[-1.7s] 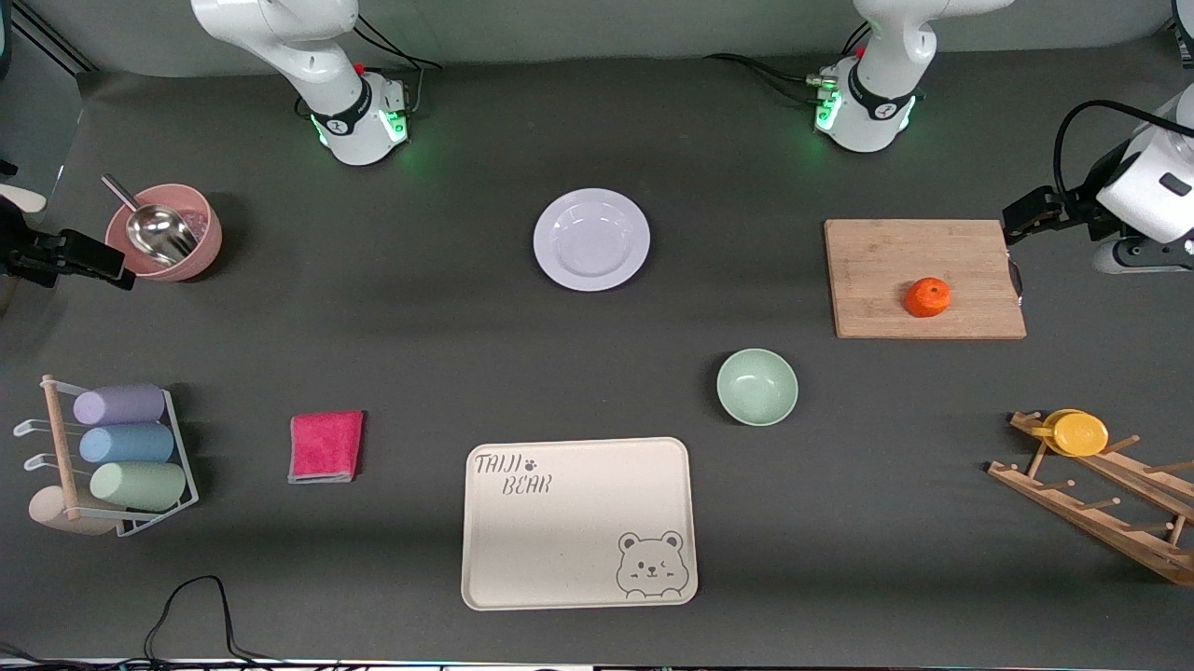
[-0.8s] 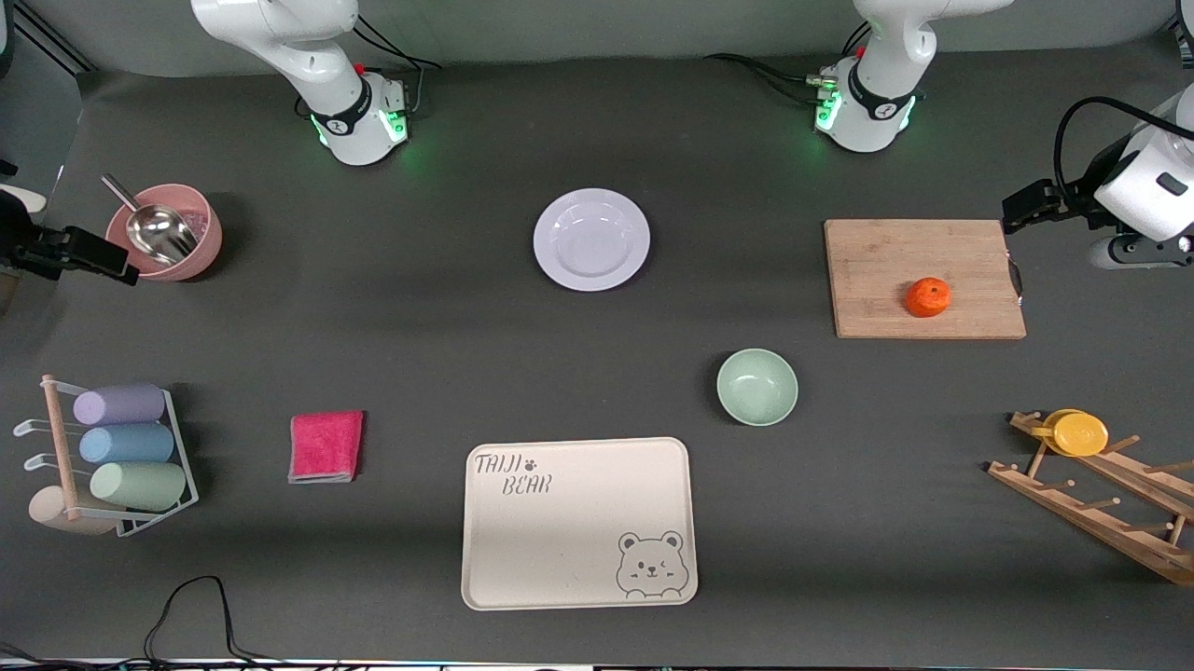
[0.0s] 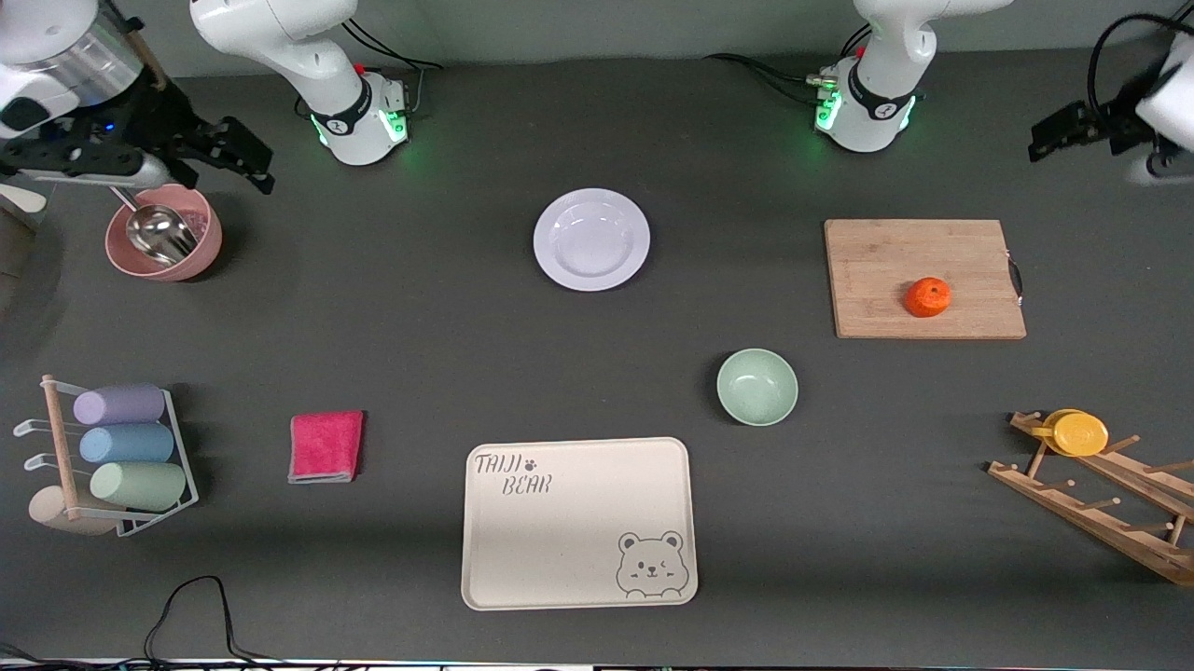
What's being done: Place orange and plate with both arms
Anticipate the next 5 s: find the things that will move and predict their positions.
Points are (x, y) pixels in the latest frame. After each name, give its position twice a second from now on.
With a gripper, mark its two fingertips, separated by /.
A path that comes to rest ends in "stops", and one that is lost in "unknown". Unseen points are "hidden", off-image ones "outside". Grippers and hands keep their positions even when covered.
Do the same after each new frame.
orange: (927, 296) (927, 296) (927, 296) (927, 296) (928, 296) (935, 296) (947, 298) (998, 281) (1070, 232) (1024, 224) (888, 244)
robot's left gripper: (1034, 155)/(1109, 148) (981, 169)/(1046, 164) (927, 240)/(981, 237) (911, 292)/(962, 290) (915, 304)/(964, 301) (920, 306)/(959, 303) (926, 310)/(959, 307) (989, 297)/(1028, 296) (1058, 239)/(1108, 239) (1026, 238)/(1077, 238) (875, 261)/(921, 255)
robot's right gripper: (199, 184)/(269, 189) (235, 172)/(300, 174) (310, 189)/(357, 177) (404, 220)/(431, 199) (455, 244)/(466, 223) (474, 252)/(481, 231) (481, 252)/(485, 233) (483, 252)/(487, 234) stops

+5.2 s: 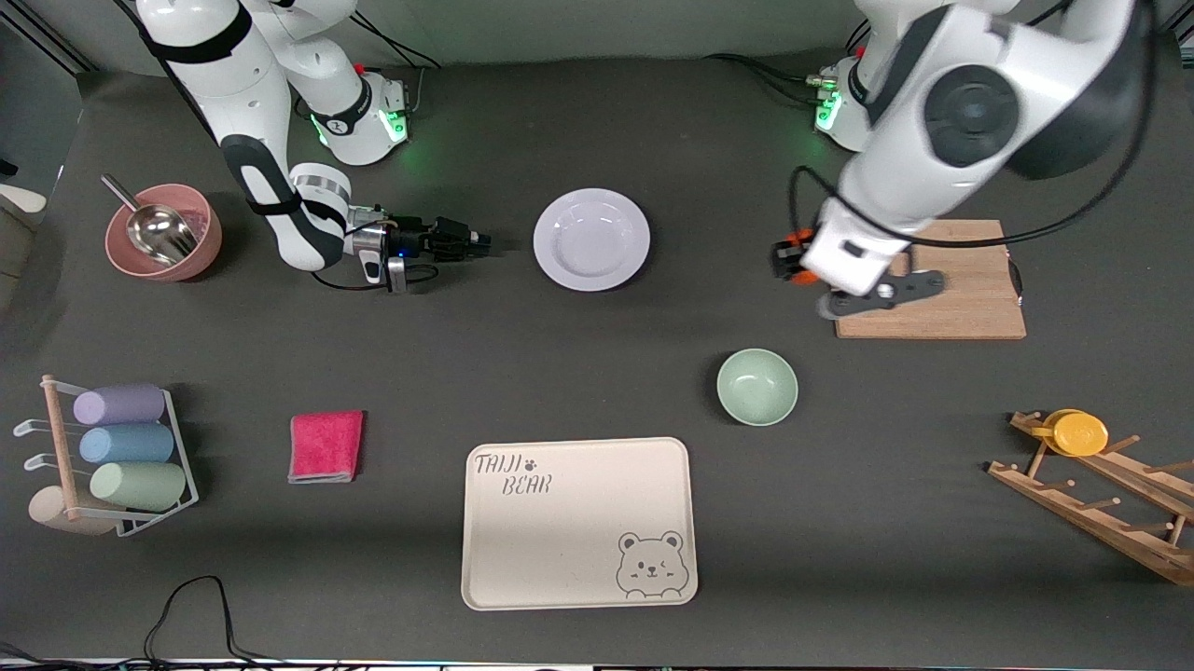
orange: (800, 257) hidden hidden hidden (591, 250) stops
robot's left gripper: (784, 274)/(828, 264) (638, 258)/(675, 246) (587, 252)/(621, 244) (581, 255)/(613, 248) (573, 253)/(610, 243) (574, 256)/(618, 242) (649, 290)/(702, 278) (851, 321)/(916, 315) (967, 310)/(1036, 306) (992, 278)/(1067, 274) (985, 273)/(1059, 269)
robot's right gripper: (489, 250)/(491, 241) (488, 250)/(491, 241) (488, 250)/(491, 242) (488, 250)/(491, 242) (488, 251)/(491, 242) (489, 250)/(491, 242) (502, 253)/(505, 245) (538, 251)/(541, 243) (551, 248)/(555, 240) (553, 246)/(554, 245) (550, 255)/(551, 253)

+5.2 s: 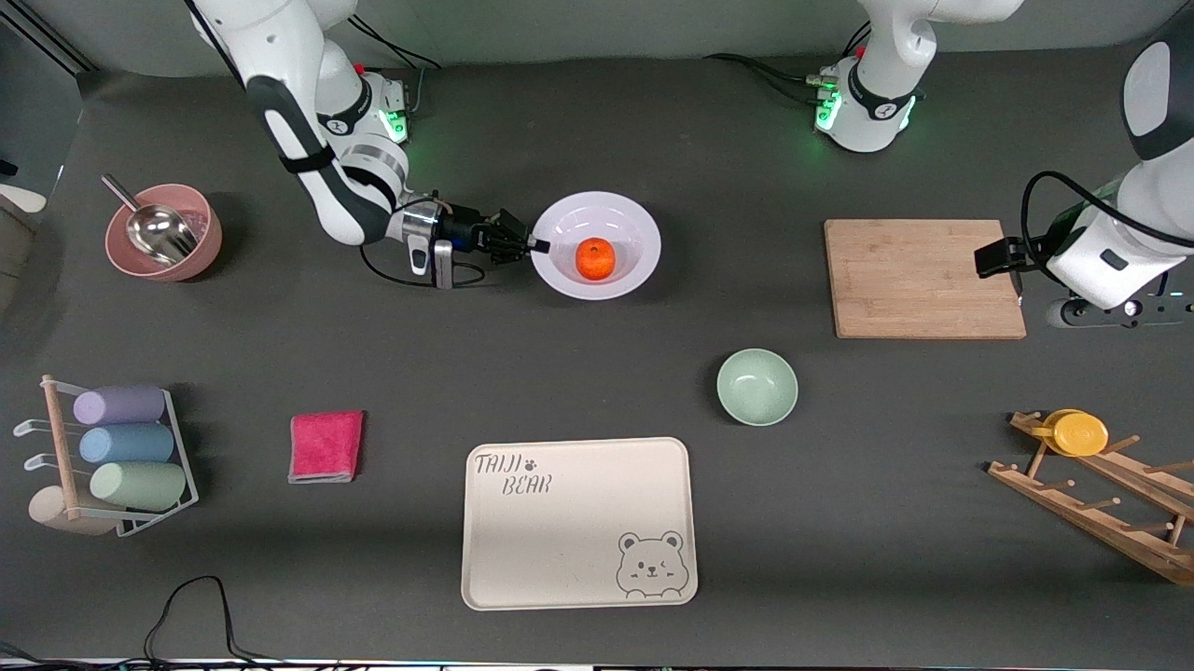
orange: (595, 259) (590, 236) (587, 331) (584, 431) (578, 467) (571, 496) (569, 511) (569, 519) (569, 527) stops
lavender plate: (595, 246) (590, 223) (587, 316) (584, 413) (577, 450) (570, 480) (568, 496) (569, 504) (571, 512) stops
robot's right gripper: (550, 251)/(550, 249) (541, 229)/(542, 227) (519, 306)/(519, 305) (529, 418)/(529, 417) (518, 494)/(518, 493) (521, 494)/(521, 493) (520, 503)/(520, 503) (518, 512)/(518, 511) (521, 511)/(522, 510) (514, 510)/(521, 506) (496, 511)/(506, 510)

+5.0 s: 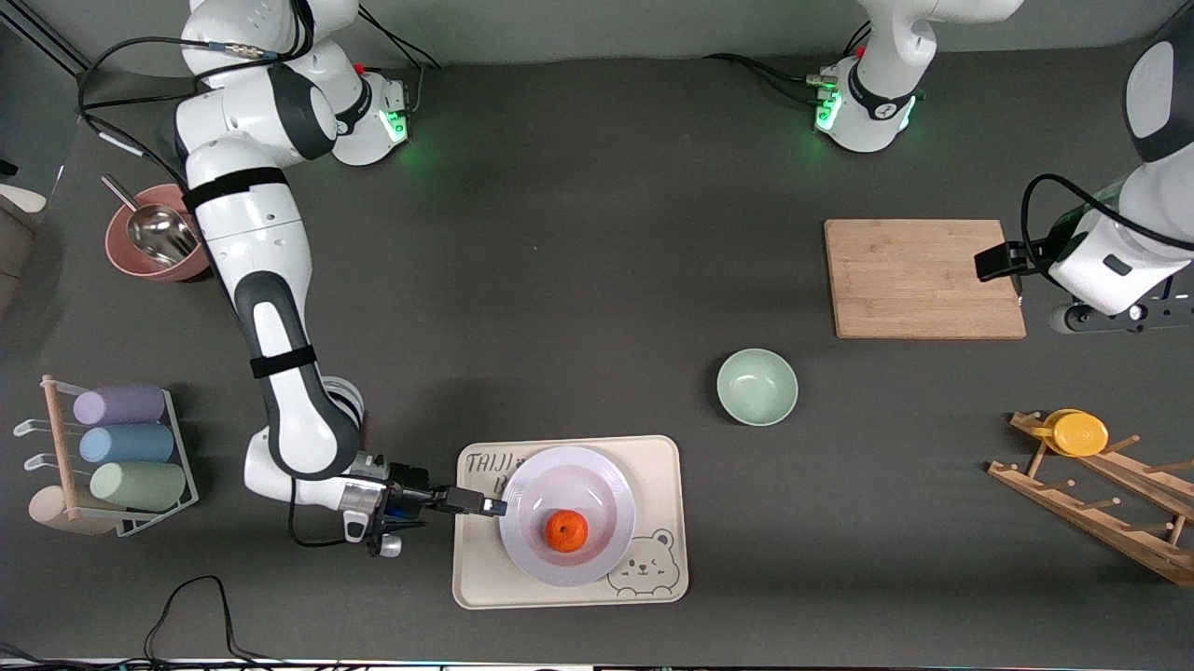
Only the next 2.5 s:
robot's left gripper: (985, 274)/(1060, 267) (1009, 231)/(1089, 224) (1035, 203)/(1117, 193) (1044, 207)/(1127, 195) (1065, 221)/(1153, 208) (1051, 240)/(1136, 229)
robot's right gripper: (494, 511)/(505, 510) (425, 497)/(450, 493) (286, 422)/(331, 411) (111, 347)/(180, 338) (86, 289)/(157, 285) (94, 303)/(164, 300)

